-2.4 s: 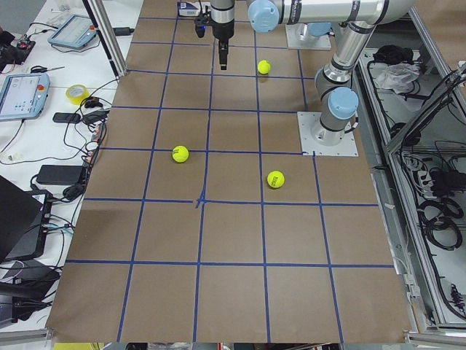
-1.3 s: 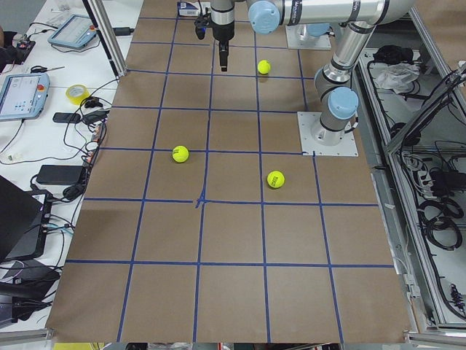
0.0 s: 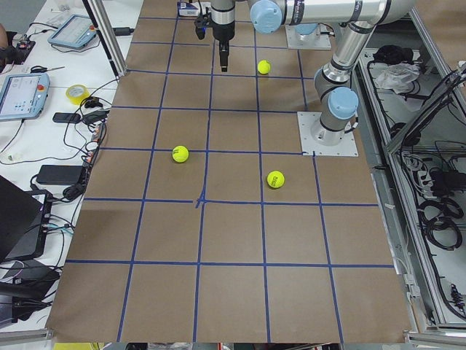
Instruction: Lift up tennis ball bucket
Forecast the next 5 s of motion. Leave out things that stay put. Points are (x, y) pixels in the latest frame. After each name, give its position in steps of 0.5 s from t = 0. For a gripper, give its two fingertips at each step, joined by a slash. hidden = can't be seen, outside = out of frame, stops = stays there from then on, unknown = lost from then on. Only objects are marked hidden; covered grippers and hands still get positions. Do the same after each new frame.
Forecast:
tennis ball can: (194, 9) (194, 9) (194, 9) (194, 9) (194, 8) (192, 5) (187, 8) (185, 17) (188, 37) (192, 54) (197, 66)
robot's left gripper: (225, 72)/(224, 57) (227, 74)/(226, 59) (228, 76)/(227, 61) (228, 76)/(228, 61) (228, 76)/(228, 61) (232, 77)/(231, 62) (232, 80)/(231, 65) (232, 83)/(229, 68) (230, 84)/(227, 68) (224, 90)/(221, 74) (223, 93)/(219, 78)
robot's right gripper: (191, 2)/outside (193, 12)/(193, 4) (195, 15)/(194, 7) (194, 17)/(193, 9) (194, 17)/(193, 10) (192, 14)/(191, 8) (187, 12)/(184, 6) (187, 25)/(180, 19) (193, 43)/(182, 39) (201, 64)/(188, 62) (205, 80)/(192, 80)

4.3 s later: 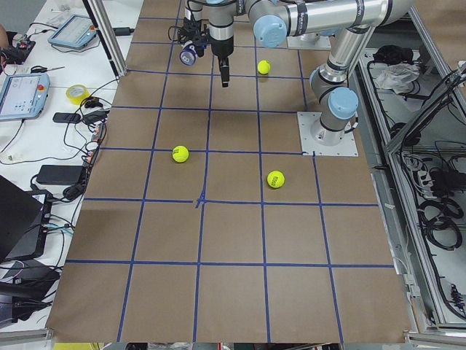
tennis ball can: (191, 50) (195, 62) (200, 74) (202, 82) stops
robot's left gripper: (226, 86)/(224, 71) (223, 93)/(220, 77) (223, 93)/(220, 78) (223, 93)/(219, 78) (222, 96)/(218, 80) (220, 96)/(217, 80) (214, 91)/(211, 73) (205, 90)/(202, 71) (199, 92)/(198, 72) (198, 98)/(198, 80) (197, 100)/(198, 81)
robot's right gripper: (198, 54)/(186, 51) (203, 76)/(191, 76) (207, 84)/(194, 84) (208, 87)/(195, 87) (209, 87)/(193, 85) (206, 79)/(189, 76) (204, 56)/(187, 52) (208, 21)/(192, 17) outside outside outside

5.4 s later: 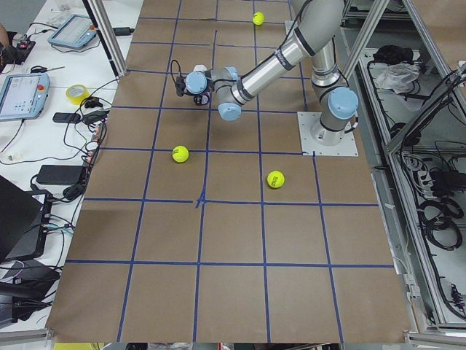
tennis ball can: (201, 85) (201, 85) (196, 83) (191, 81) (187, 79) (187, 78) (189, 78) stops
robot's left gripper: (200, 99)/(200, 81) (202, 98)/(201, 80) (196, 89)/(196, 84) (184, 78)/(184, 77) (182, 68)/(182, 68) (187, 67)/(187, 67) (189, 65)/(189, 65) (189, 66)/(190, 61) (188, 59)/(190, 45) (189, 54)/(192, 40) (195, 69)/(196, 54)

